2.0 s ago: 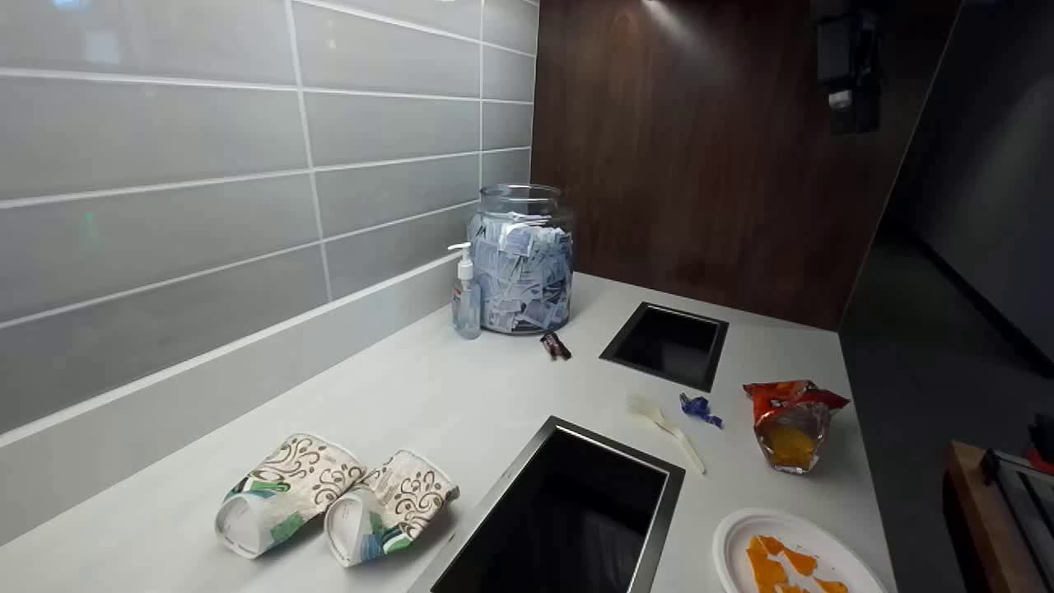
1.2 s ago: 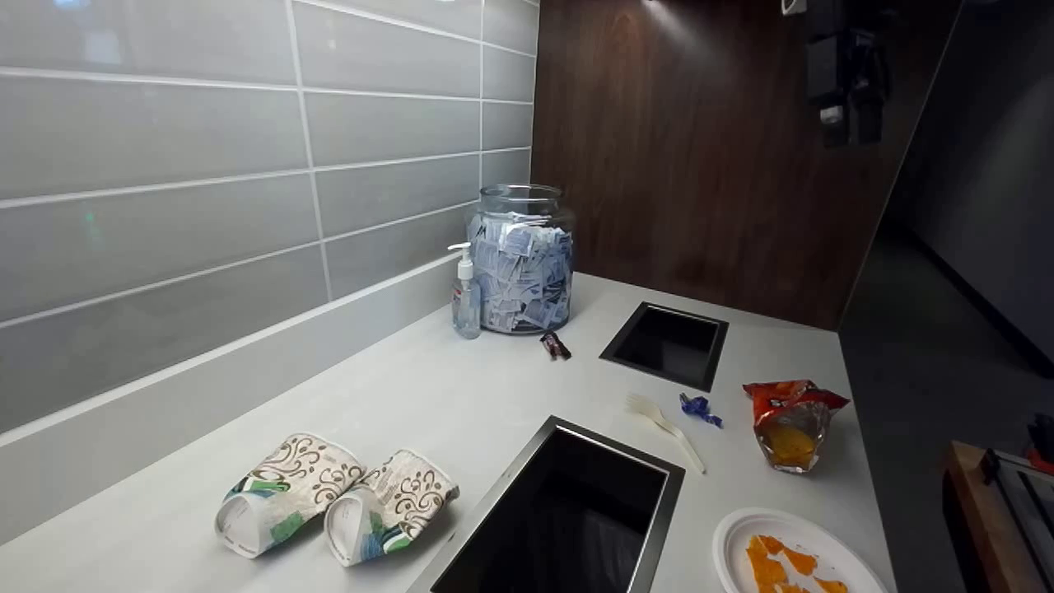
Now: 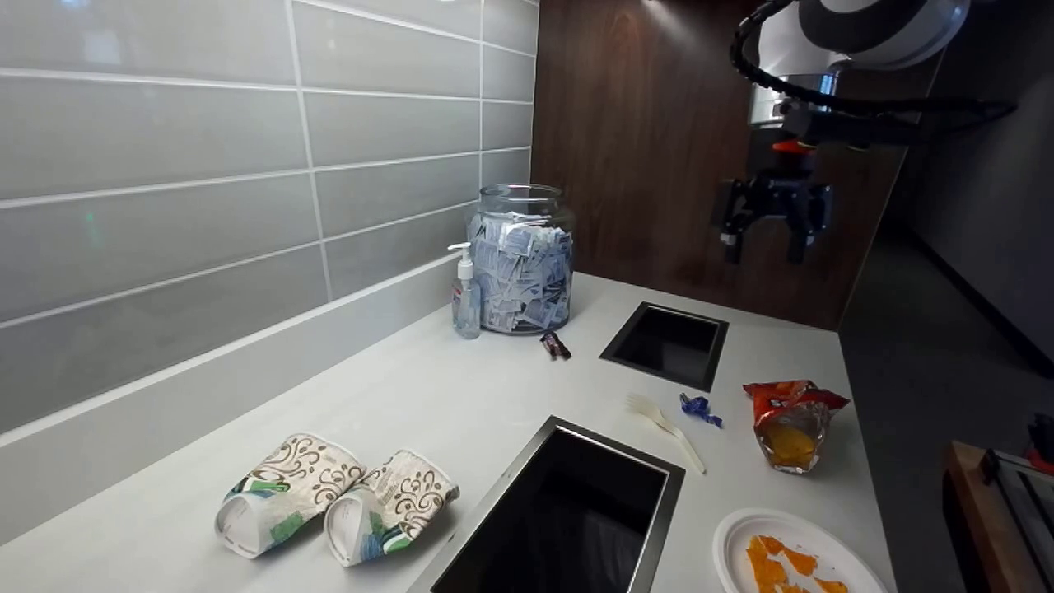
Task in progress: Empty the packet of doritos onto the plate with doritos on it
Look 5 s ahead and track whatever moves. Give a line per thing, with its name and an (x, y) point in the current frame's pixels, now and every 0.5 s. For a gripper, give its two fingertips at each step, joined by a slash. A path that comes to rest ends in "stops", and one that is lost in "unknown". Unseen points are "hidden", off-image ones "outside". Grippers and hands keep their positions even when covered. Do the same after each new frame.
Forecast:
gripper: (792, 264)/(735, 265) (798, 284)/(734, 283) (813, 311)/(748, 311) (841, 327)/(776, 328) (839, 336)/(774, 333) (844, 356)/(775, 350) (849, 377)/(777, 369) (833, 381)/(772, 372) (803, 385)/(785, 382) (790, 386)/(782, 385) (806, 375)/(758, 368)

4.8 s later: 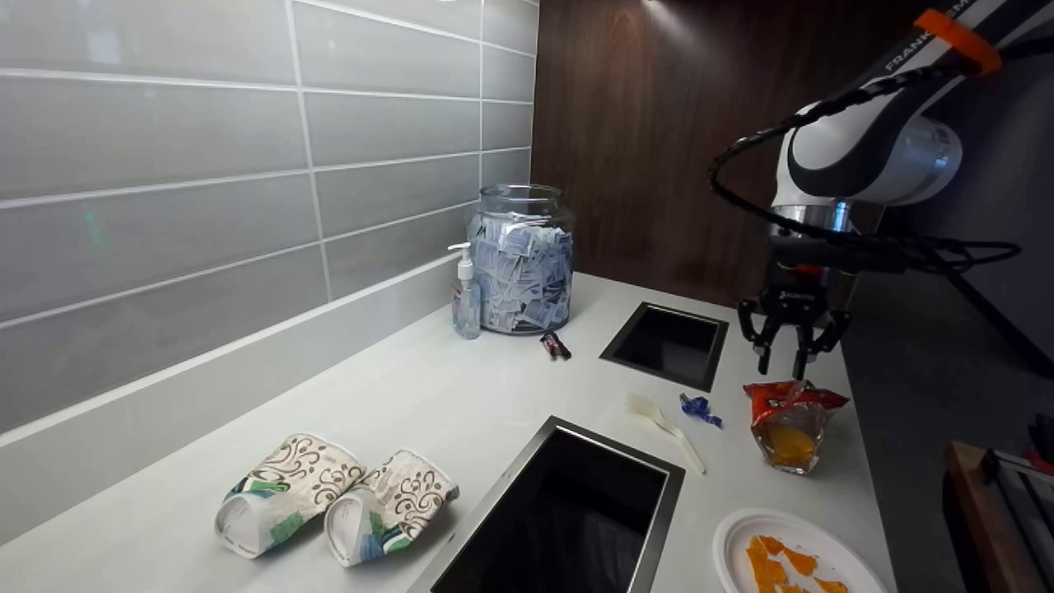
red Doritos bag: (792, 423) (792, 423) (792, 423) (792, 423) (792, 423) (791, 421) (781, 411) (764, 396) (756, 391) (748, 385) (735, 392)
orange tortilla chips: (790, 446) (790, 446) (790, 446) (790, 446) (790, 446) (789, 443) (779, 433) (766, 422) hidden hidden hidden
gripper: (797, 379)/(765, 375) (841, 374)/(768, 369) (878, 376)/(796, 375) (882, 386)/(799, 382) (858, 389)/(787, 380) (829, 392)/(803, 389) (797, 380)/(797, 380) (768, 357)/(768, 357) (751, 345)/(750, 345) (743, 342)/(743, 342) (740, 344)/(739, 344)

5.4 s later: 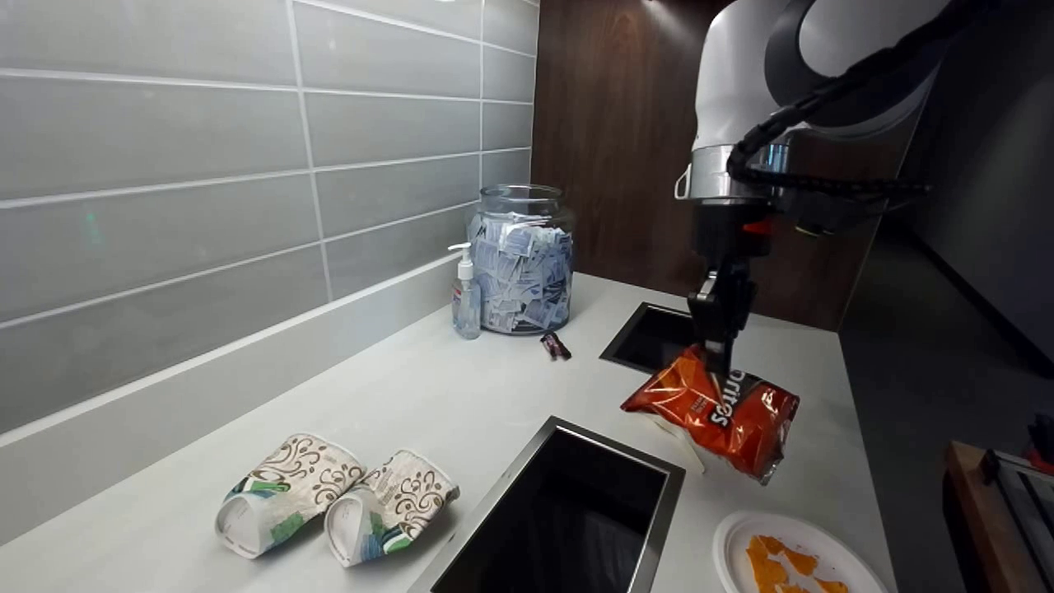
red Doritos bag: (718, 412) (715, 441) (695, 435) (682, 423) (671, 414) (681, 414) (687, 412) (689, 388) (722, 352) (741, 319) (763, 286)
gripper: (718, 371)/(718, 371) (716, 401)/(716, 402) (701, 401)/(702, 402) (688, 397)/(688, 397) (680, 383)/(680, 383) (699, 389)/(700, 390) (708, 382)/(708, 383) (703, 355)/(703, 356) (748, 318)/(748, 318) (772, 283)/(772, 283) (794, 240)/(794, 240)

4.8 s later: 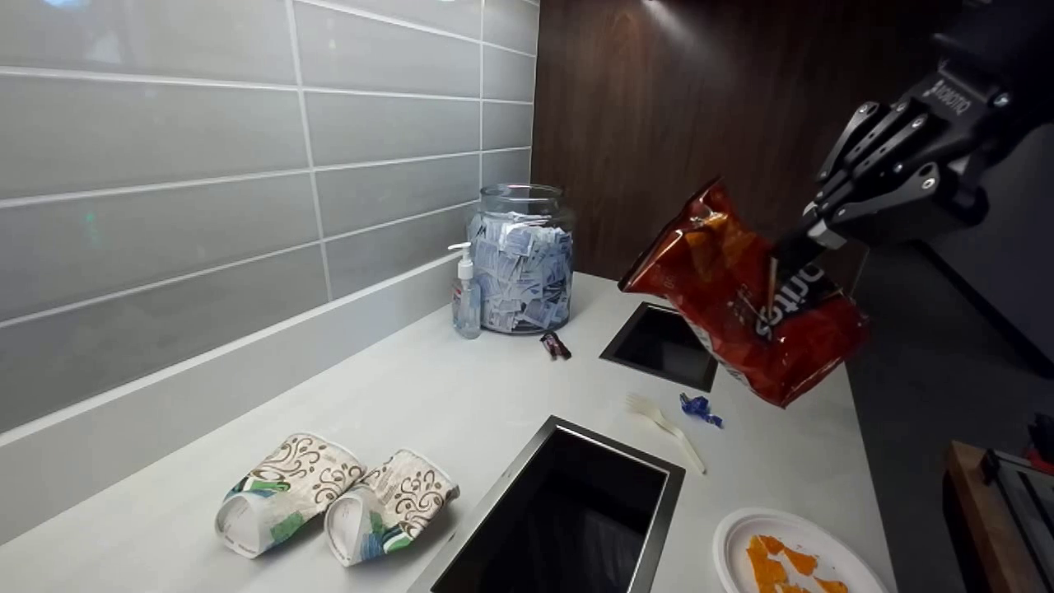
red Doritos bag: (744, 296) (791, 270) (871, 295) (860, 282) (842, 292) (799, 295) (805, 290) (816, 268) (823, 262) (837, 267) (850, 272)
orange tortilla chips: hidden hidden hidden hidden hidden (815, 404) (815, 403) (812, 387) (819, 384) (813, 447) (807, 511)
gripper: (781, 257)/(781, 258) (826, 227)/(826, 227) (900, 254)/(900, 255) (893, 250)/(893, 251) (870, 259)/(870, 260) (838, 259)/(838, 260) (845, 253)/(845, 253) (859, 232)/(859, 233) (871, 228)/(871, 229) (896, 242)/(896, 243) (909, 249)/(908, 250)

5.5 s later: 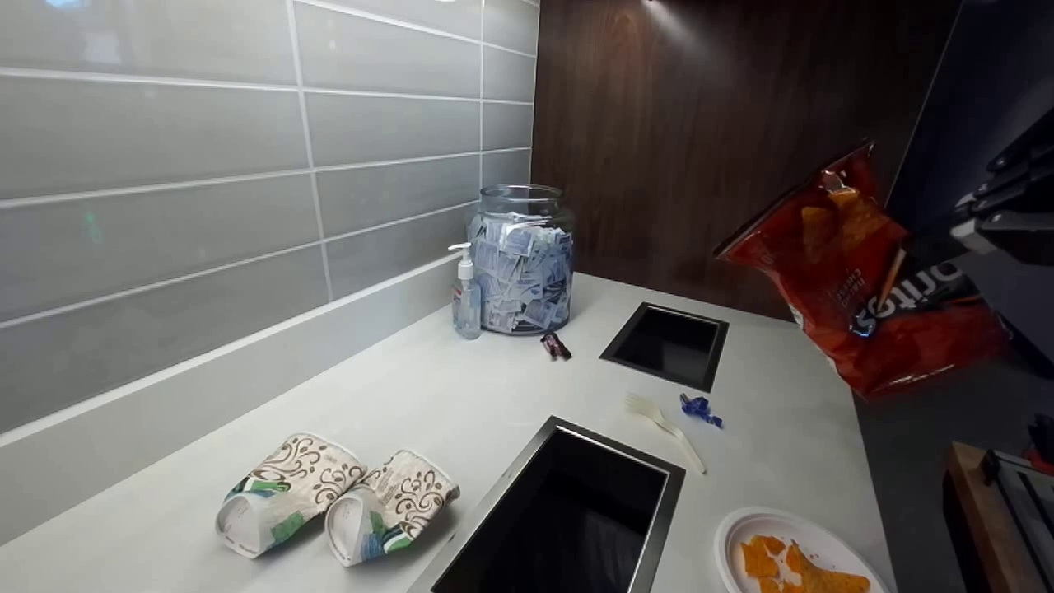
red Doritos bag: (863, 277) (863, 285) (900, 326) (939, 341) (946, 356) (904, 365) (827, 370) (806, 386) (786, 403) (769, 417) (769, 417)
gripper: (907, 247)/(906, 248) (899, 244)/(899, 245) (915, 280)/(915, 281) (970, 295)/(971, 295) (961, 314)/(961, 315) (897, 329)/(897, 329) (824, 341)/(824, 342) (781, 359)/(781, 360) (781, 379)/(780, 388) (777, 355)/(770, 396) (778, 314)/(762, 362)

